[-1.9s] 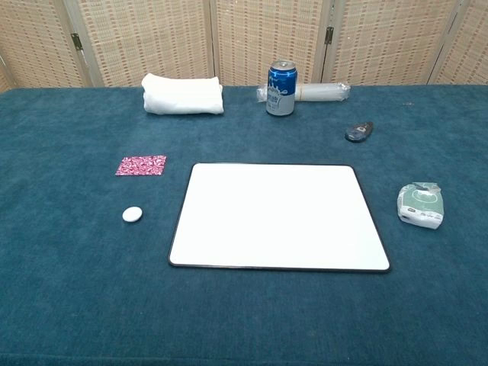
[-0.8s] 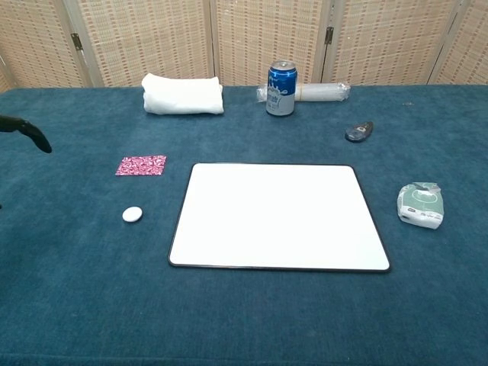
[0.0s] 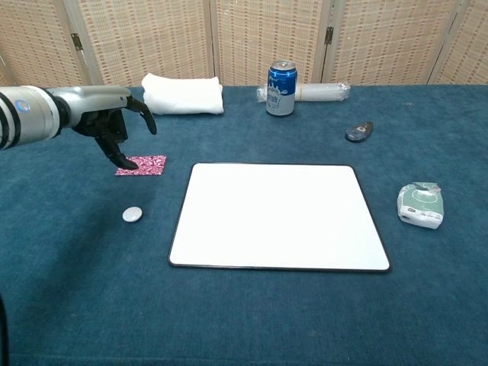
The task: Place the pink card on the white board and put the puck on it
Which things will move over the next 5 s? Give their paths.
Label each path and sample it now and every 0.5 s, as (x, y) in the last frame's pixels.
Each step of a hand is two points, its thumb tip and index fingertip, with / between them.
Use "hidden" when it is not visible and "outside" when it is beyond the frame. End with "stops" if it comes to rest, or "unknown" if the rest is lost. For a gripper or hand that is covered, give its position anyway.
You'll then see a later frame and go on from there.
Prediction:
pink patterned card: (141, 165) (141, 165) (141, 165) (141, 165) (141, 166) (140, 166) (151, 162) (189, 172) (255, 214) (269, 199) (267, 205)
five-fingered robot hand: (136, 167)/(154, 133) (127, 175)/(136, 145) (134, 176)/(141, 149) (141, 178)/(147, 153) (143, 178)/(146, 155) (142, 178)/(145, 155) (151, 173)/(156, 151) (188, 186)/(190, 159) (255, 231)/(258, 199) (270, 215)/(274, 180) (265, 210)/(272, 162)

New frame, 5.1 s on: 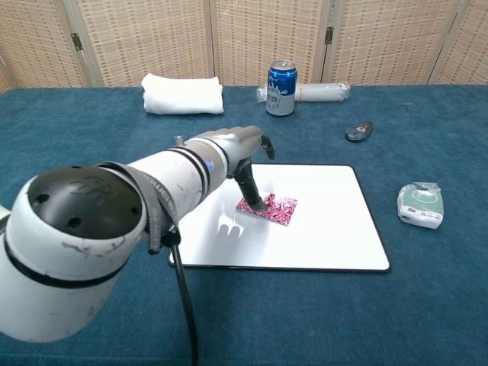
small white puck: hidden (132, 214) (132, 214) (132, 214) (132, 214) (135, 214) (144, 213) (190, 197) (246, 200) (281, 203) (286, 203)
five-fingered robot hand: (264, 209)/(272, 158) (223, 204)/(232, 168) (156, 207)/(162, 186) (143, 219)/(149, 197) (137, 224)/(142, 205) (137, 223)/(140, 205) (145, 222)/(148, 203) (192, 207)/(194, 186) (248, 211)/(248, 190) (283, 213)/(282, 193) (288, 212)/(287, 193)

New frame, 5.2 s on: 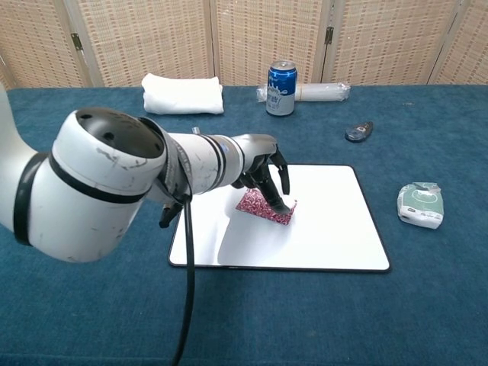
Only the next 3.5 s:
small white puck: (285, 202) (282, 199) (274, 197) (270, 199) (267, 203) stops
five-fingered robot hand: (287, 211)/(287, 193) (285, 208)/(283, 190) (277, 206)/(275, 189) (272, 208)/(274, 189) (271, 204)/(277, 181) (257, 174)/(274, 132) (18, 145)/(59, 41) outside

